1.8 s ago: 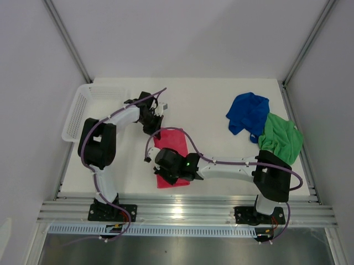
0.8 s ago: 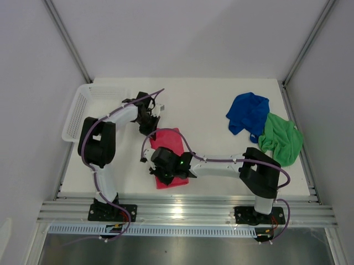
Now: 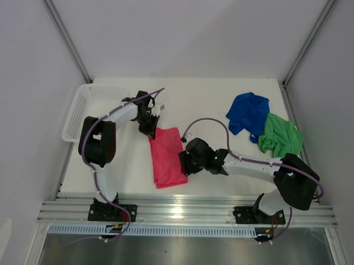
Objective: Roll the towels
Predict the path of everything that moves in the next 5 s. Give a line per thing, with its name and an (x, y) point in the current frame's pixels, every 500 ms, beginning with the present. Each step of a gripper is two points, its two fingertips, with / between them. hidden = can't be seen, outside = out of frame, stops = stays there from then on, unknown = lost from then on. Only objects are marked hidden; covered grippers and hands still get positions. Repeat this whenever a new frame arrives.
red towel: (168, 157) (168, 157) (168, 160) (168, 160) (170, 159) (174, 157) (178, 155) (178, 155) (179, 153) stops
robot's left gripper: (154, 139)/(154, 139) (154, 139)/(154, 139) (152, 143)/(152, 143) (150, 145)/(151, 145) (149, 139)/(153, 140) (153, 145)/(159, 147) (154, 167)/(159, 170) (157, 174)/(159, 175) (158, 175)/(158, 175) (156, 173)/(160, 175) (155, 161)/(156, 171)
robot's right gripper: (181, 171)/(190, 167) (187, 173)/(187, 173) (185, 164)/(193, 163) (173, 136)/(180, 136) (182, 133)/(182, 133) (198, 136)/(199, 136) (198, 133)/(201, 134) (198, 131)/(199, 132) (202, 130)/(202, 130) (199, 125)/(204, 128) (200, 137)/(208, 137)

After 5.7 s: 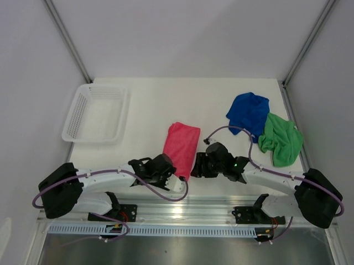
red towel: (179, 152) (178, 153) (178, 153) (178, 153) (177, 153) (176, 155) (176, 157) (176, 157) (176, 157) (176, 158) (176, 160)
robot's left gripper: (163, 168)/(160, 179) (161, 174)/(161, 174) (162, 169)/(162, 169) (162, 171)/(162, 171) (161, 173)/(161, 173) (161, 180)/(161, 181) (164, 171)/(164, 182) (167, 171)/(167, 184) (167, 174)/(166, 187) (166, 180)/(166, 180) (164, 181)/(164, 181)
robot's right gripper: (191, 174)/(200, 173) (197, 162)/(205, 154) (195, 184)/(196, 171) (185, 185)/(184, 174) (182, 179)/(182, 178) (186, 177)/(186, 177) (190, 171)/(190, 171) (189, 170)/(189, 170) (189, 169)/(189, 169) (189, 170)/(189, 170) (190, 177)/(190, 177)

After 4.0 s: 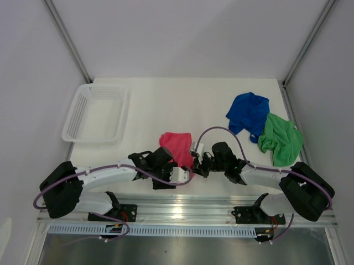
robot's left gripper: (167, 175)/(166, 187) (166, 180)/(166, 180) (164, 179)/(164, 180) (164, 177)/(164, 178) (165, 175)/(165, 178) (165, 175)/(165, 178) (163, 168)/(164, 174) (165, 157)/(167, 166) (164, 174)/(163, 184) (166, 176)/(166, 178) (162, 176)/(162, 176)
robot's right gripper: (189, 169)/(189, 169) (190, 171)/(190, 171) (189, 177)/(189, 177) (189, 169)/(191, 164) (189, 173)/(189, 173) (182, 175)/(182, 175) (182, 172)/(182, 172) (182, 170)/(182, 170) (182, 170)/(182, 170) (183, 170)/(183, 170) (189, 166)/(191, 163)

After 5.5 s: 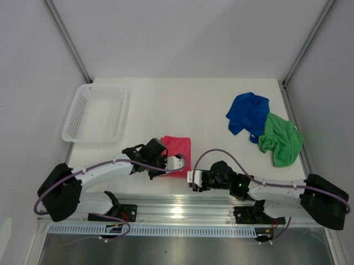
red towel: (175, 157) (174, 157) (174, 157) (175, 158) (175, 159) (175, 159) (175, 159) (177, 163) (178, 167) stops
robot's left gripper: (163, 174)/(163, 174) (163, 175)/(163, 175) (164, 175)/(164, 175) (163, 176)/(163, 176) (164, 172)/(165, 182) (162, 172)/(163, 183) (165, 174)/(166, 184) (164, 179)/(164, 179) (162, 187)/(162, 187) (164, 181)/(164, 181) (164, 178)/(164, 178)
robot's right gripper: (190, 183)/(190, 176) (189, 187)/(189, 168) (187, 182)/(188, 166) (187, 176)/(187, 174) (187, 177)/(187, 177) (188, 174)/(188, 174) (189, 174)/(189, 174) (189, 179)/(189, 179) (189, 187)/(189, 187) (190, 185)/(193, 171) (196, 167)/(205, 150)

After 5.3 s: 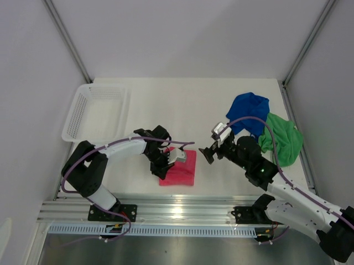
robot's left gripper: (164, 178)/(164, 178) (164, 178)/(164, 178) (164, 178)/(164, 178) (164, 177)/(164, 179) (163, 177)/(164, 184) (165, 181)/(165, 181) (162, 185)/(162, 185) (163, 180)/(164, 185) (164, 182)/(164, 182) stops
robot's right gripper: (199, 149)/(212, 133) (191, 173)/(201, 161) (185, 181)/(192, 170) (187, 181)/(188, 180) (188, 177)/(188, 177) (188, 177)/(188, 177) (187, 184)/(187, 184) (188, 181)/(188, 181) (187, 179)/(189, 178) (192, 170)/(200, 166) (189, 174)/(189, 174)

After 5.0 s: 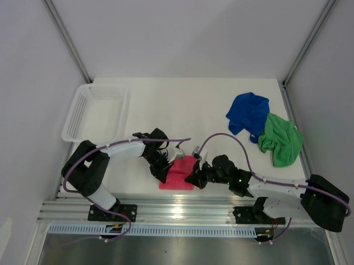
robot's left gripper: (165, 181)/(165, 181) (164, 180)/(165, 181) (163, 171)/(164, 176) (165, 163)/(166, 170) (164, 175)/(164, 185) (164, 172)/(163, 183) (164, 176)/(163, 188) (166, 177)/(166, 177) (164, 176)/(164, 176) (162, 179)/(162, 179) (162, 180)/(162, 180)
robot's right gripper: (185, 179)/(185, 179) (178, 179)/(178, 179) (178, 176)/(178, 176) (178, 175)/(178, 175) (178, 175)/(178, 175) (178, 175)/(178, 175) (178, 174)/(178, 174) (179, 174)/(179, 174) (185, 175)/(189, 169) (188, 187)/(191, 175) (187, 191)/(188, 178)

